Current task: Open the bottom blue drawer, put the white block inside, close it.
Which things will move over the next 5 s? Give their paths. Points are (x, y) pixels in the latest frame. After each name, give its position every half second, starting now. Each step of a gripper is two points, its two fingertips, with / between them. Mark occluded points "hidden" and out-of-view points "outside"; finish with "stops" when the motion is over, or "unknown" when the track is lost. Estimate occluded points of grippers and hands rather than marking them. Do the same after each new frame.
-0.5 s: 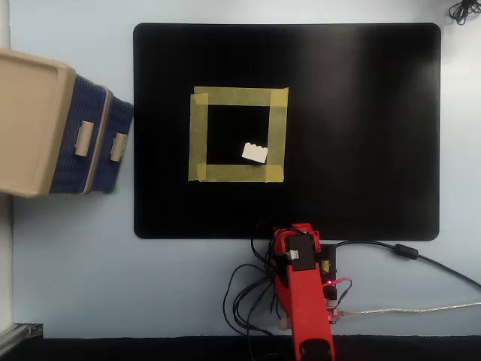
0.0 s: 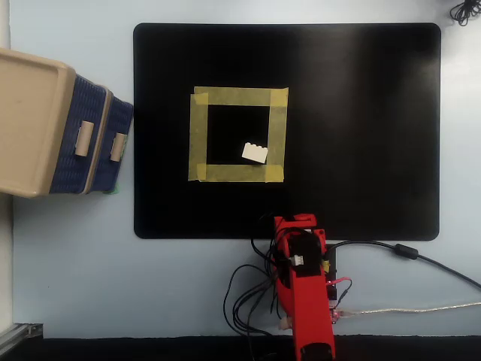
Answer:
bottom blue drawer: (80, 138) (80, 138) (80, 138) (103, 143) (125, 148) (136, 151) stops
white block: (255, 153) (255, 153) (255, 153) (255, 153) (255, 153) (255, 153) (255, 153) (255, 153) hidden hidden (189, 154)
red robot gripper: (278, 220)/(295, 218) (194, 187)/(210, 186) (110, 154)/(126, 154) (134, 153)/(147, 153) (159, 151)/(168, 153) (186, 155)/(202, 155) (225, 160)/(245, 152) (251, 163)/(259, 148) (251, 162)/(258, 146) (239, 162)/(249, 148) (174, 162)/(203, 155)

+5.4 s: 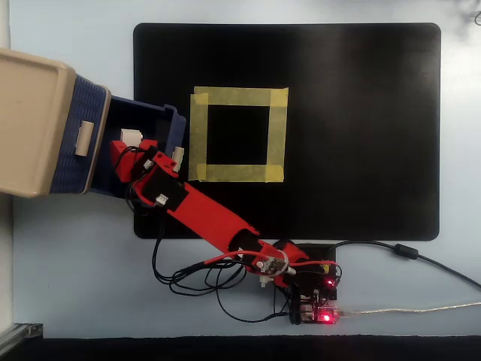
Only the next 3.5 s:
bottom blue drawer: (136, 151) (136, 151) (104, 143) (80, 138) stops
white block: (131, 139) (140, 148) (113, 141) hidden hidden hidden hidden hidden
red robot gripper: (114, 143)/(144, 141) (172, 168)/(198, 170) (133, 150)/(144, 150) (110, 145)/(123, 148) (197, 147)/(207, 140) (260, 205)/(272, 200) (285, 231)/(298, 226) (286, 233)/(298, 229)

